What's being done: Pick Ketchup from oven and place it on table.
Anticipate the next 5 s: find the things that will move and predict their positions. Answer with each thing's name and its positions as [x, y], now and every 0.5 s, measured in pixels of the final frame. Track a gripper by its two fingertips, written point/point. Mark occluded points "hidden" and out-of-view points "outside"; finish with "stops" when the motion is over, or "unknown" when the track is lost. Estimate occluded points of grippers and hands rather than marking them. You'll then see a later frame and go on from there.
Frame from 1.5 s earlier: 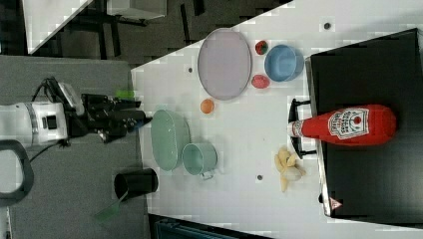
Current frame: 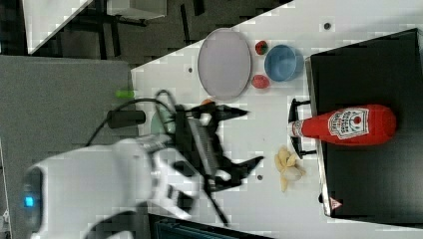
red ketchup bottle: [348, 125] [348, 125] [349, 124] [349, 123] [345, 119] [341, 115] [249, 114] [158, 116] [166, 132] [198, 146] [235, 138]
black two-finger gripper: [249, 112]/[263, 157] [287, 108]/[297, 153] [326, 104]/[332, 150] [360, 100]/[361, 146] [355, 93]/[355, 140] [350, 87]/[349, 133] [252, 87]/[265, 128] [156, 90]/[182, 124] [164, 110]/[183, 132] [197, 130]/[213, 145] [233, 123]/[248, 139]

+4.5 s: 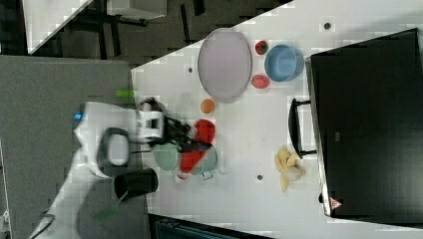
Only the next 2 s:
red ketchup bottle: [197, 147] [234, 138] [259, 146] [266, 149] [266, 149]
black two-finger gripper: [196, 130]/[211, 145] [233, 123]/[248, 139] [239, 122]/[252, 141] [172, 109]/[189, 133] [112, 97]/[131, 125]

